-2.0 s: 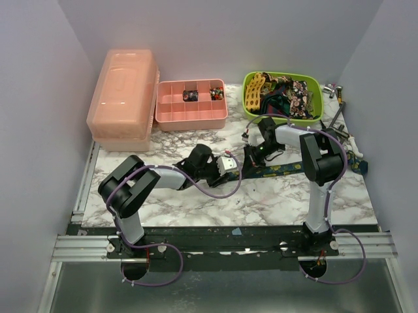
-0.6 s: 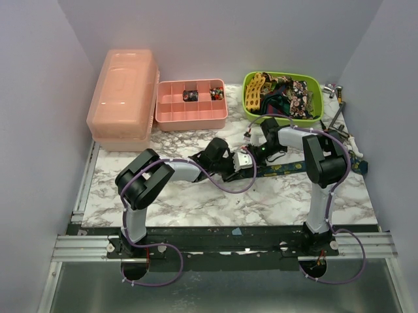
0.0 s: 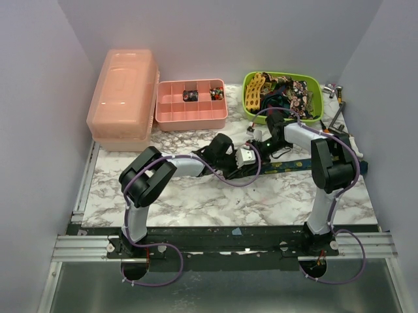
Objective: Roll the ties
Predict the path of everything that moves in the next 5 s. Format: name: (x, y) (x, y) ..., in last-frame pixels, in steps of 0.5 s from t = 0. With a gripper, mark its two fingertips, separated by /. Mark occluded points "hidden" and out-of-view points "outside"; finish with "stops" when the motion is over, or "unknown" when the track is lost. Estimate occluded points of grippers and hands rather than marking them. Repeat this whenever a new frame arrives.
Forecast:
blue tie with yellow flowers: (301, 165) (300, 164) (300, 162) (300, 162) (299, 164) (299, 166) (299, 167) (300, 173) (299, 181) stops
robot's left gripper: (241, 171)/(242, 175) (237, 168)/(240, 181) (235, 166)/(240, 185) (233, 170)/(239, 187) (235, 169)/(241, 188) (241, 179)/(242, 185) (238, 178)/(238, 182) (233, 175)/(234, 179) stops
robot's right gripper: (243, 172)/(247, 172) (244, 172)/(244, 172) (244, 173)/(245, 173) (244, 175)/(245, 175) (244, 184)/(244, 184) (242, 181)/(243, 181) (257, 163)/(260, 164) (275, 183)/(277, 184) (297, 151)/(302, 152) (245, 173)/(249, 175) (234, 173)/(239, 175)

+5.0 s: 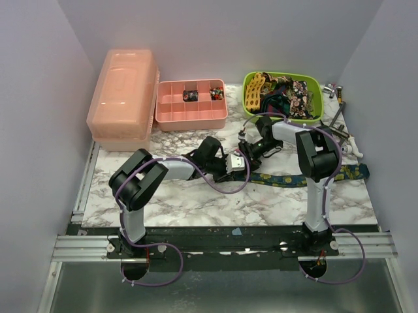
blue tie with yellow flowers: (299, 181) (299, 181) (299, 182) (299, 179) (298, 176) (298, 175) (297, 170) (297, 162) (297, 156) stops
robot's right gripper: (235, 173)/(239, 175) (238, 180)/(238, 180) (239, 184)/(240, 184) (237, 182)/(237, 182) (234, 176)/(235, 177) (274, 162)/(280, 164) (326, 173)/(331, 175) (315, 153)/(322, 155) (308, 117)/(325, 121) (252, 158)/(259, 162) (237, 169)/(238, 169)

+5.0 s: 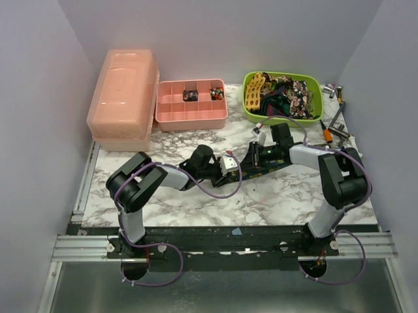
blue tie with yellow flowers: (296, 157) (296, 158) (296, 158) (296, 163) (296, 168) (296, 170) (296, 169) stops
robot's left gripper: (232, 176)/(233, 181) (231, 175)/(233, 180) (231, 175)/(232, 180) (231, 175)/(232, 179) (230, 175)/(231, 179) (230, 174)/(231, 179) (230, 174)/(231, 178) (228, 171)/(231, 181) (223, 168)/(227, 179) (235, 169)/(236, 176) (238, 170)/(239, 176)
robot's right gripper: (238, 168)/(239, 169) (234, 172)/(235, 172) (245, 168)/(249, 169) (263, 162)/(268, 164) (295, 160)/(301, 162) (279, 153)/(286, 155) (236, 171)/(239, 172) (235, 176)/(237, 177) stops

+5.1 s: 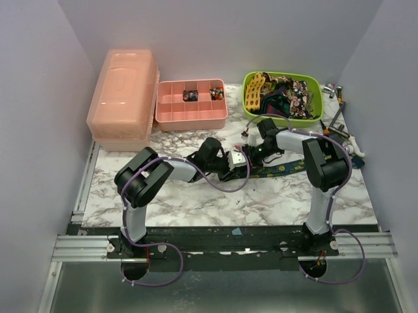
robot's left gripper: (238, 170)/(239, 176) (238, 171)/(239, 177) (238, 171)/(239, 177) (230, 166)/(235, 181) (238, 171)/(239, 177) (237, 172)/(238, 177) (236, 171)/(238, 177) (235, 165)/(239, 181) (241, 171)/(242, 177) (239, 171)/(240, 177) (236, 165)/(239, 181)
robot's right gripper: (239, 174)/(240, 175) (242, 168)/(248, 169) (239, 172)/(239, 172) (241, 175)/(241, 175) (241, 173)/(244, 175) (240, 169)/(246, 172) (241, 172)/(241, 172) (246, 173)/(246, 173) (244, 169)/(248, 172) (239, 170)/(241, 171) (246, 173)/(246, 173)

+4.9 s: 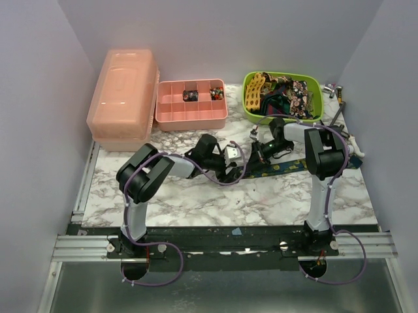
robot's left gripper: (236, 166)/(239, 181) (247, 170)/(248, 175) (242, 172)/(243, 177) (243, 171)/(244, 178) (241, 168)/(243, 182) (243, 171)/(244, 176) (243, 171)/(244, 177) (239, 166)/(242, 181) (244, 171)/(245, 176) (241, 171)/(242, 177) (241, 171)/(242, 177)
robot's right gripper: (246, 172)/(246, 172) (245, 173)/(246, 173) (246, 173)/(250, 175) (246, 175)/(246, 175) (246, 175)/(246, 175) (243, 167)/(251, 171) (242, 171)/(242, 172) (246, 173)/(246, 173) (244, 171)/(249, 175) (246, 161)/(258, 164) (250, 165)/(258, 167)

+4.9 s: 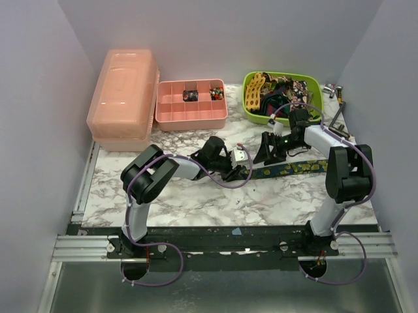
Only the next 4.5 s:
blue tie with yellow flowers: (295, 168) (295, 168) (293, 169) (293, 170) (293, 170) (292, 170) (291, 171) (290, 173) (288, 174) (287, 176)
robot's right gripper: (254, 162)/(263, 164) (243, 171)/(247, 174) (245, 175)/(245, 175) (245, 176)/(245, 176) (243, 172)/(248, 175) (241, 173)/(248, 177) (245, 174)/(245, 174) (249, 178)/(250, 178) (247, 169)/(254, 171) (243, 173)/(249, 176)

